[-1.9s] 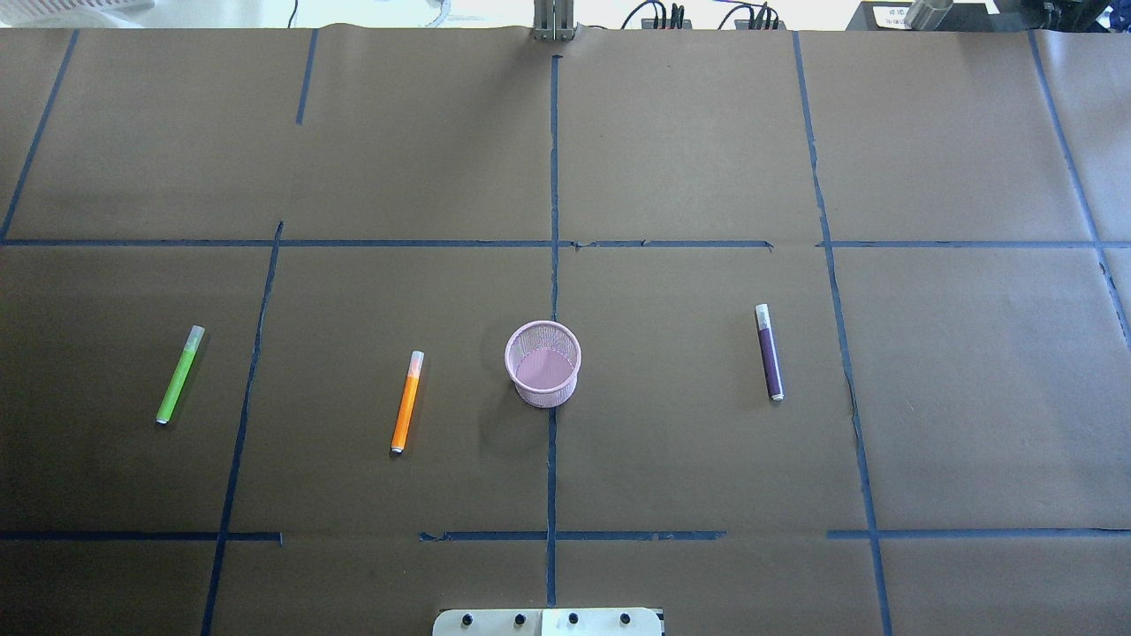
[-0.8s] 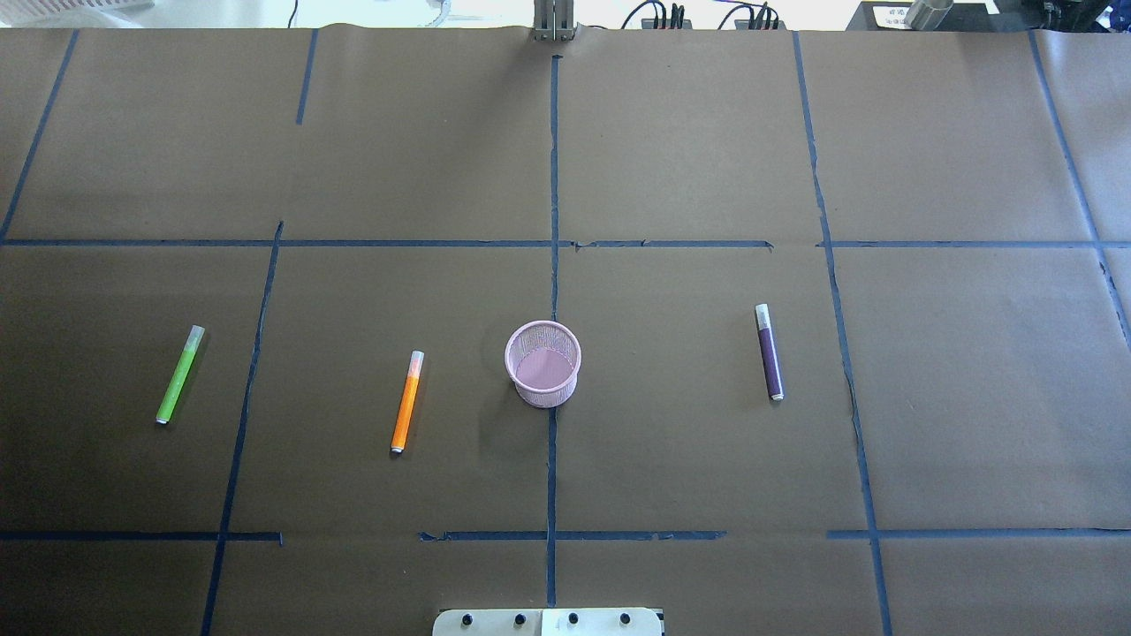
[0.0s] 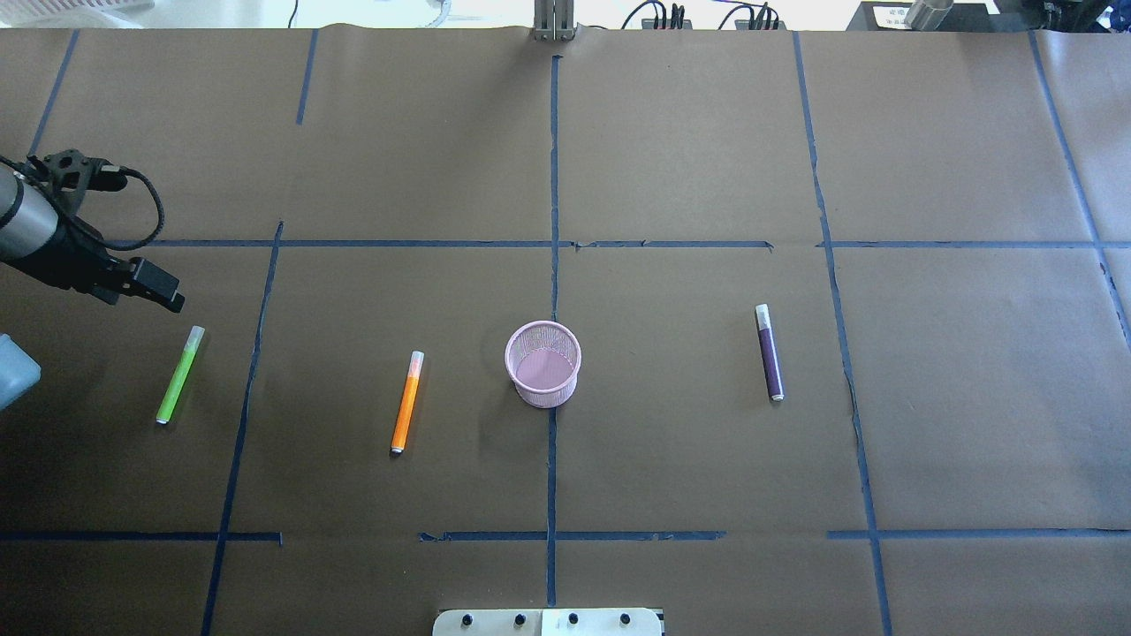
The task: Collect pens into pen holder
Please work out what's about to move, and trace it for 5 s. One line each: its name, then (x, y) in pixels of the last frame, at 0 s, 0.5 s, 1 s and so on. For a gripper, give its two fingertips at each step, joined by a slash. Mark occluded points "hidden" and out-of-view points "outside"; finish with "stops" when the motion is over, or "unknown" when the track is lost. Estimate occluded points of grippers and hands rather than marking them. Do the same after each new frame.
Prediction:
green pen: (180, 375) (180, 375) (180, 375) (183, 375) (184, 368) (226, 328) (323, 295) (438, 278) (526, 276) (535, 317) (550, 359)
robot's left gripper: (117, 298)/(176, 306) (152, 342)/(210, 353) (158, 369)/(212, 378) (177, 378)/(214, 385) (184, 372)/(197, 374) (205, 343)/(216, 345) (318, 264)/(330, 265) (451, 240)/(465, 240) (523, 274)/(538, 274) (529, 294)/(543, 295) (515, 302)/(550, 304)

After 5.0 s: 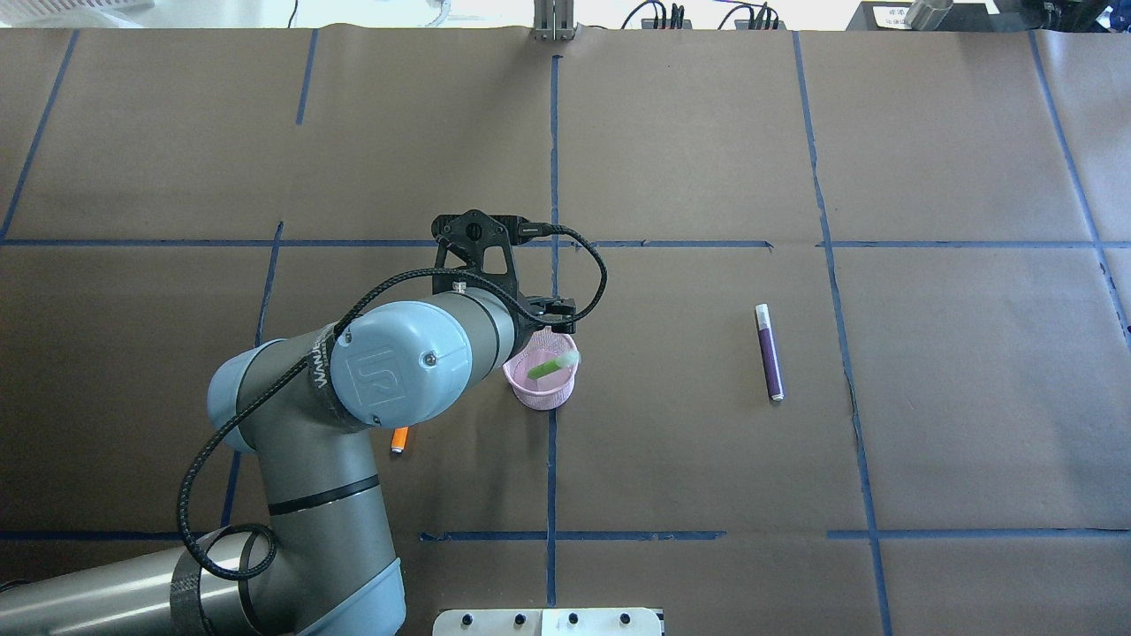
robot's left gripper: (513, 302)/(553, 304) (479, 278)/(532, 284) (341, 242)/(389, 255) (287, 253)/(334, 266) (278, 258)/(325, 270) (277, 258)/(324, 271) (273, 260)/(321, 273) (271, 261)/(319, 274) (263, 265)/(311, 278) stops
robot's right gripper: outside (1129, 324)/outside outside outside outside outside stops

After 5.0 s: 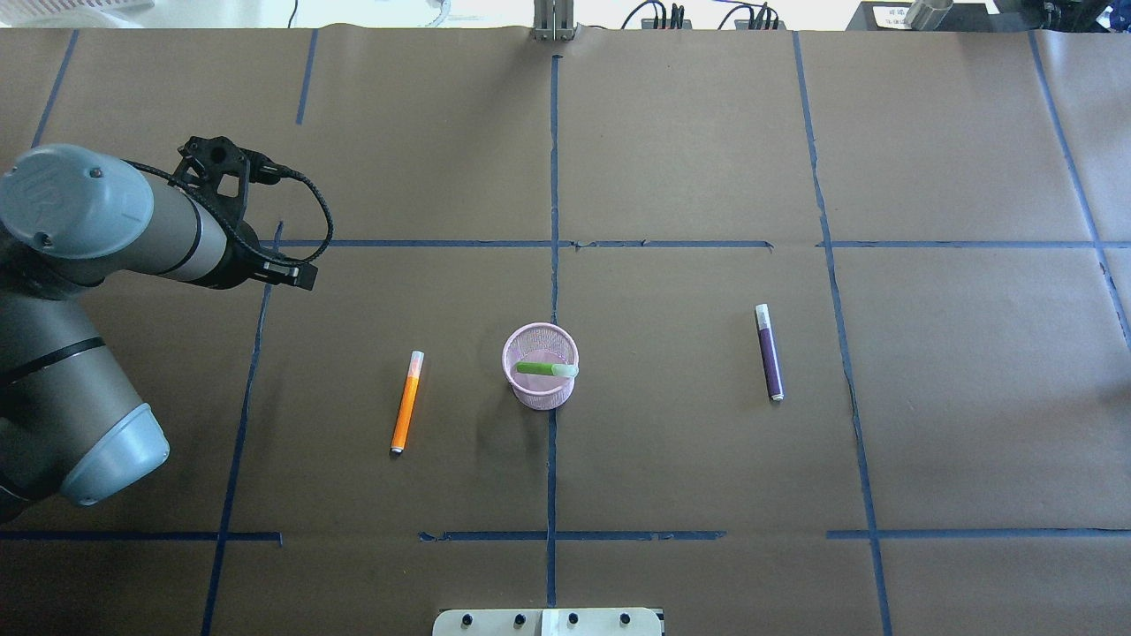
yellow pen: hidden (1119, 295) (871, 279) (621, 262) (566, 285) (549, 309) (537, 323) hidden (541, 357) stops
robot's left gripper: (260, 266)/(308, 279) (261, 266)/(309, 279) (261, 266)/(310, 279) (262, 267)/(311, 280) (264, 267)/(313, 281) (264, 267)/(315, 281) (266, 267)/(317, 281) (281, 276)/(331, 287) (336, 327)/(388, 330) (366, 384)/(415, 388) (376, 403)/(421, 407)
robot's right gripper: outside (1093, 287)/(1103, 285) (847, 237)/(858, 236) (612, 253)/(625, 253) (547, 293)/(561, 293) (543, 310)/(556, 310) (525, 310)/(551, 310) (483, 300)/(558, 302) (527, 283)/(598, 290) (620, 263)/(684, 276) (639, 260)/(702, 274)

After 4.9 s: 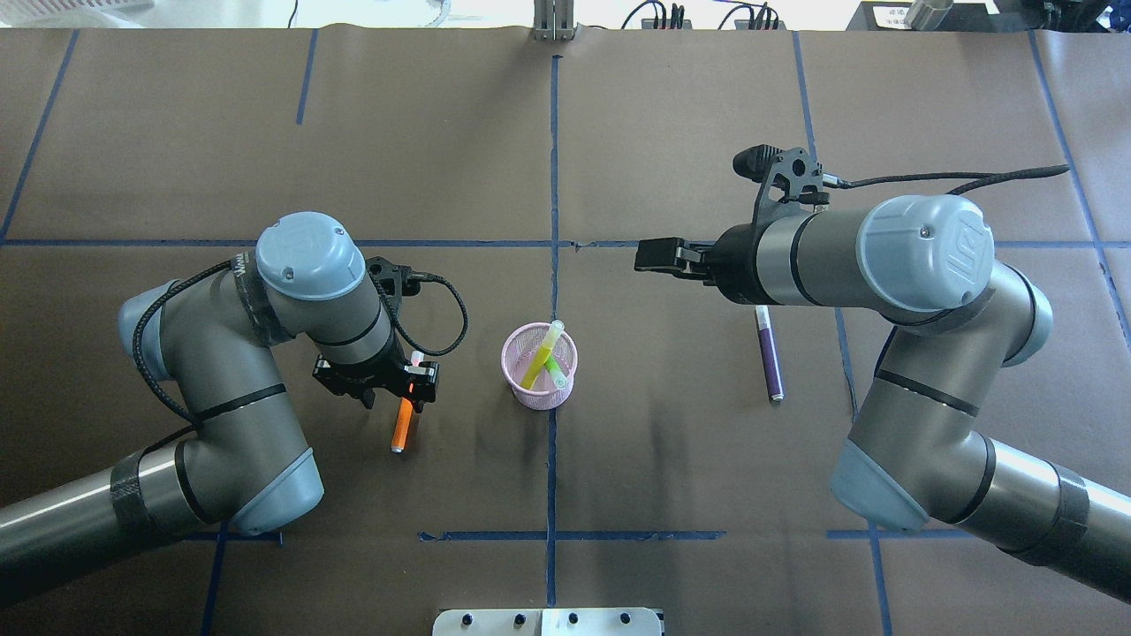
orange pen: (408, 401) (408, 401) (408, 401) (408, 401) (408, 401) (409, 401) (420, 380) (451, 305) (496, 275) (515, 292) (518, 311)
robot's left gripper: (374, 402)/(420, 406) (383, 402)/(424, 406) (384, 398)/(423, 403) (390, 402)/(420, 406) (394, 405)/(421, 409) (400, 407)/(418, 410) (408, 403)/(420, 404) (437, 316)/(451, 316) (502, 282)/(516, 280) (512, 303)/(525, 301) (505, 317)/(519, 316)
robot's right gripper: (638, 260)/(701, 274) (642, 261)/(705, 274) (644, 261)/(707, 275) (644, 262)/(707, 276) (644, 262)/(707, 276) (645, 262)/(708, 276) (650, 256)/(713, 271) (692, 239)/(754, 257) (705, 236)/(767, 255) stops

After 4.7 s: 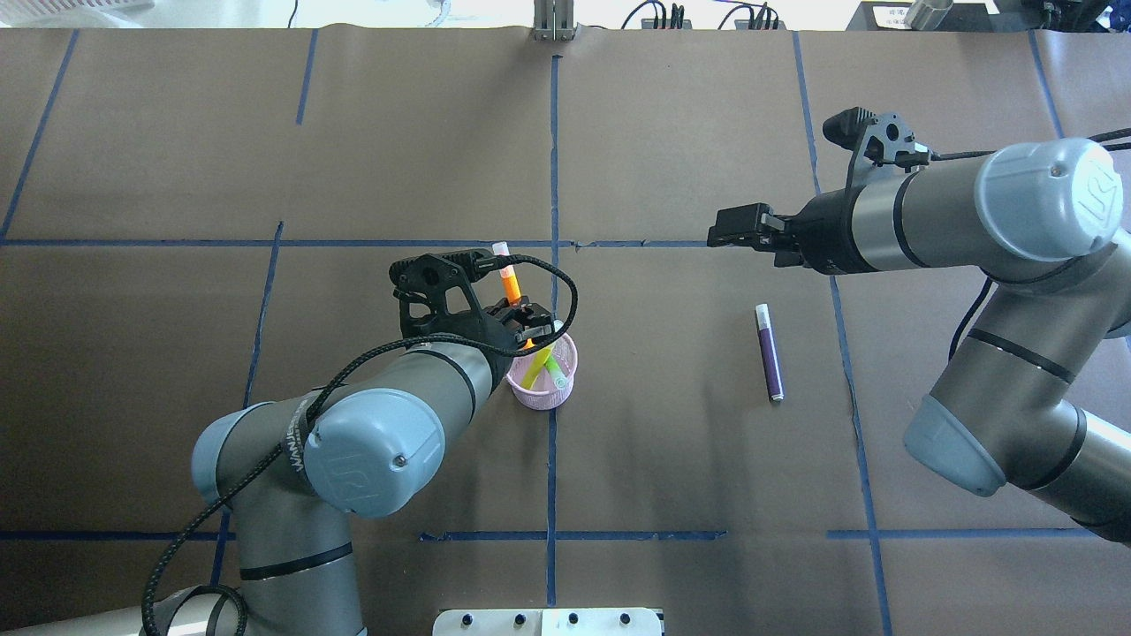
orange pen: (514, 299) (521, 320) (528, 341) stops
purple pen: (769, 352) (769, 352) (769, 352) (769, 352) (769, 352) (769, 352) (769, 352) (769, 350) (749, 334) (653, 299) (572, 276)
robot's left gripper: (508, 308)/(522, 307) (497, 324)/(532, 323) (487, 321)/(554, 322) (437, 305)/(503, 309) (418, 297)/(483, 299) (417, 298)/(482, 300) (416, 298)/(481, 300) (416, 297)/(482, 300) (416, 298)/(482, 300) (405, 301)/(468, 305) (381, 296)/(441, 303)
robot's right gripper: (711, 236)/(772, 255) (712, 238)/(774, 256) (731, 236)/(791, 252) (760, 261)/(819, 271) (749, 314)/(808, 323) (747, 340)/(791, 345) (749, 348)/(782, 351) (760, 345)/(771, 346) (731, 323)/(743, 324) (620, 288)/(632, 288) (551, 265)/(564, 268)

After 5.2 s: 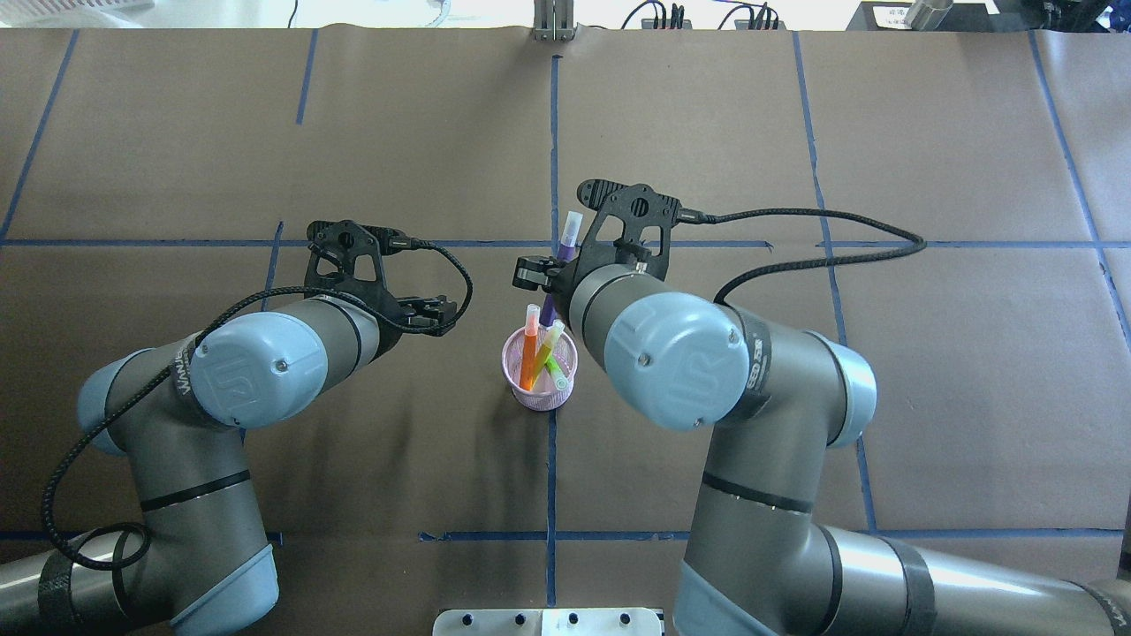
purple pen: (558, 274) hidden hidden hidden hidden (520, 369) stops
robot's left gripper: (378, 293)/(438, 301) (377, 293)/(437, 301) (377, 294)/(437, 302) (352, 290)/(410, 302) (239, 291)/(294, 312) (92, 273)/(151, 298) outside outside outside outside outside
robot's right gripper: (539, 280)/(553, 282) (540, 312)/(554, 314) (529, 313)/(569, 317) (530, 312)/(608, 319) (682, 276)/(755, 275) (887, 249)/(955, 241) (1081, 255)/outside outside outside outside outside

